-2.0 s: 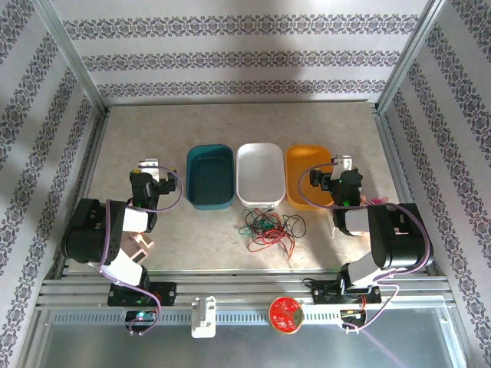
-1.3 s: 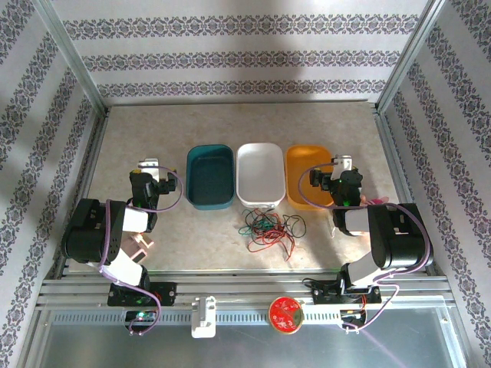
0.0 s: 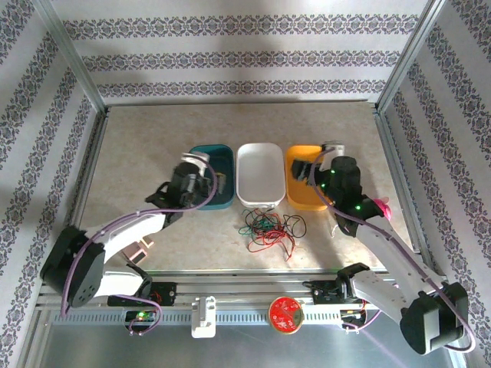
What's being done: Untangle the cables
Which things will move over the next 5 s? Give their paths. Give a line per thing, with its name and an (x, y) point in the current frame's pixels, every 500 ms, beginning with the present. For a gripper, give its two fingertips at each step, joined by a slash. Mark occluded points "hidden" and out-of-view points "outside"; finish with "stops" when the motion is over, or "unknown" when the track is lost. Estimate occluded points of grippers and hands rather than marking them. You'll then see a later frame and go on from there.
black cable: (290, 225) (290, 225) (292, 227) (293, 211) (312, 172) (341, 134) (342, 138) (321, 171) (313, 185) stops
robot's left gripper: (191, 169)/(217, 175) (245, 194)/(267, 210) (253, 202)/(271, 220) (261, 213)/(268, 221) (259, 213)/(265, 219) (254, 213)/(261, 219) (247, 202)/(264, 216) (241, 194)/(263, 209) (232, 188)/(258, 200) (232, 189)/(257, 200) (245, 207)/(256, 215)
robot's right gripper: (297, 160)/(320, 160) (280, 215)/(298, 213) (290, 217)/(290, 217) (292, 190)/(293, 190) (331, 149)/(332, 149) (369, 101)/(370, 101) (363, 113)/(364, 113) (334, 155)/(334, 156) (321, 162)/(333, 169) (268, 196)/(280, 193) (290, 186)/(301, 188)

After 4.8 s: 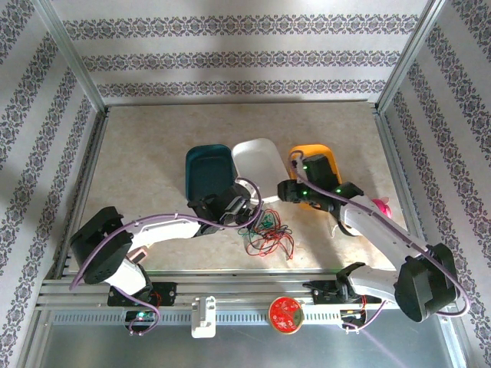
black cable: (260, 220) (260, 220) (261, 196) (280, 190) (300, 184) (315, 179) stops
red cable: (268, 228) (268, 228) (269, 214) (276, 217) (282, 220) (288, 222) stops
green cable: (257, 225) (257, 225) (254, 215) (253, 218) (253, 221) stops
robot's left gripper: (239, 199)/(259, 212) (252, 208)/(253, 208) (264, 179)/(264, 179) (268, 167)/(268, 167) (304, 156)/(304, 156) (302, 155)/(322, 168) (260, 163)/(284, 177) (241, 188)/(264, 200) (228, 187)/(253, 195) (217, 186)/(243, 191) (217, 186)/(243, 192)
robot's right gripper: (280, 190)/(292, 189) (289, 186)/(301, 188) (289, 193)/(302, 194) (331, 188)/(343, 196) (344, 180)/(356, 190) (337, 184)/(350, 192) (288, 213)/(301, 213) (275, 223)/(287, 219) (265, 223)/(275, 217) (263, 227)/(273, 222) (269, 232)/(275, 228)

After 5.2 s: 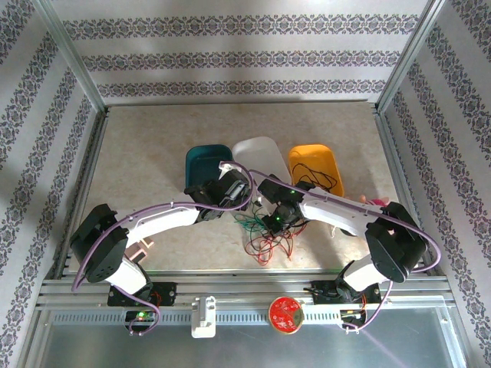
black cable: (265, 235) (274, 217) (282, 199) (292, 185) (300, 188) (301, 189) (302, 189) (302, 189) (302, 189) (305, 182) (313, 158)
black cable: (264, 220) (267, 217) (269, 213) (271, 206) (271, 205) stops
red cable: (288, 223) (290, 220) (291, 218) (290, 211) (290, 210) (290, 210) (290, 210) (290, 210) (290, 210) (290, 209) (291, 204)
red cable: (269, 245) (275, 241) (280, 236) (284, 226) (285, 226) (285, 226) (285, 226) (285, 226) (285, 226) (286, 225) (287, 219)
robot's left gripper: (220, 187)/(245, 194) (240, 195)/(261, 206) (248, 205)/(265, 215) (251, 210)/(267, 220) (252, 214)/(265, 223) (258, 220)/(259, 221) stops
robot's right gripper: (272, 230)/(272, 230) (282, 199)/(282, 199) (292, 188)/(292, 188) (301, 157)/(301, 157) (321, 132)/(322, 132) (324, 133)/(326, 133) (307, 173)/(319, 178) (308, 182)/(320, 187) (313, 187)/(314, 188) (318, 175)/(318, 175) (338, 133)/(339, 133)

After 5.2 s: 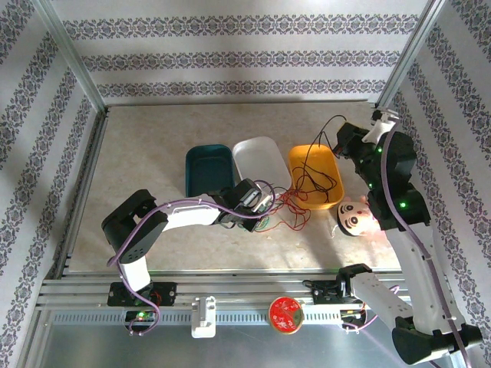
black cable: (316, 149) (327, 129) (322, 143) (316, 161) (314, 168) (313, 175) stops
red cable: (291, 202) (290, 206) (290, 209) (290, 210) (290, 210) (290, 210) (290, 211) stops
red cable: (288, 217) (287, 221) (286, 228) (285, 232) (285, 232) (285, 232) (284, 232) (283, 233) (282, 233) (279, 234) (278, 234)
robot's left gripper: (259, 220)/(259, 221) (259, 221)/(259, 221) (256, 222)/(256, 222) (256, 222)/(256, 222) (256, 222)/(256, 222) (256, 221)/(256, 222) (256, 220)/(256, 220) (255, 220)/(255, 220) (252, 222)/(252, 223) (249, 224)/(249, 224) (247, 224)/(247, 225)
robot's right gripper: (344, 123)/(344, 124) (355, 112)/(356, 112) (345, 121)/(345, 121) (329, 167)/(330, 167) (323, 171)/(331, 177) (306, 169)/(317, 172) (269, 213)/(277, 212) (266, 213)/(274, 211) (271, 206)/(279, 205) (278, 208)/(287, 207) (262, 205)/(271, 202)

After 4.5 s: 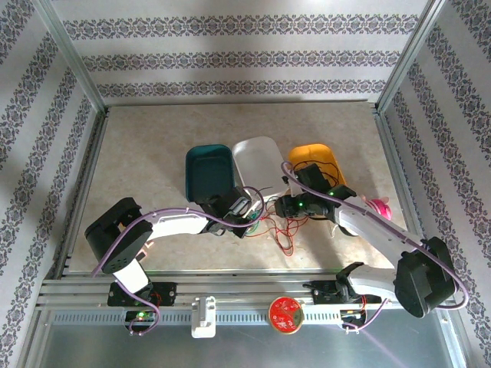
black cable: (269, 202) (269, 202) (269, 203) (269, 203) (272, 201) (282, 192) (320, 156) (323, 159) (321, 165) (319, 171) (317, 176)
robot's right gripper: (278, 208)/(287, 207) (262, 205)/(271, 202) (264, 210)/(272, 207) (262, 216)/(269, 213) (262, 216)/(262, 216) (274, 184)/(274, 184) (311, 141)/(311, 140) (324, 137)/(325, 137) (311, 175)/(315, 177) (311, 167)/(324, 171) (286, 209)/(298, 209)

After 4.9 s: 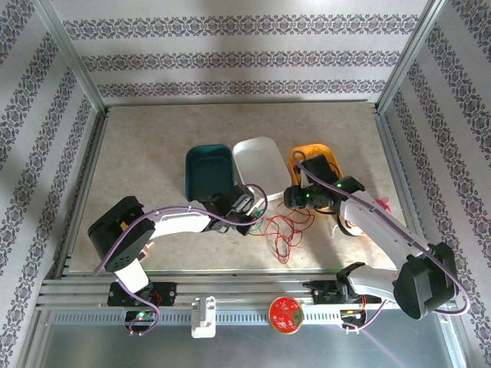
red cable: (295, 215) (292, 200) (286, 188) (273, 182) (260, 177) stops
red cable: (280, 238) (280, 237) (280, 236) (279, 237) (279, 237) (278, 237) (278, 238) (277, 238) (276, 238) (282, 204) (296, 179)
robot's left gripper: (253, 221)/(253, 221) (254, 221)/(254, 221) (253, 221)/(253, 221) (251, 223)/(251, 223) (250, 223)/(250, 223) (250, 223)/(250, 223) (250, 223)/(250, 223) (250, 223)/(250, 223) (250, 223)/(250, 223) (253, 220)/(253, 220) (263, 206)/(266, 208)
robot's right gripper: (288, 199)/(301, 199) (289, 215)/(289, 215) (286, 174)/(286, 174) (264, 153)/(264, 153) (255, 167)/(266, 168) (290, 225)/(303, 224) (297, 232)/(298, 232) (296, 210)/(306, 209) (292, 239)/(293, 239) (308, 178)/(308, 178) (321, 157)/(322, 157)

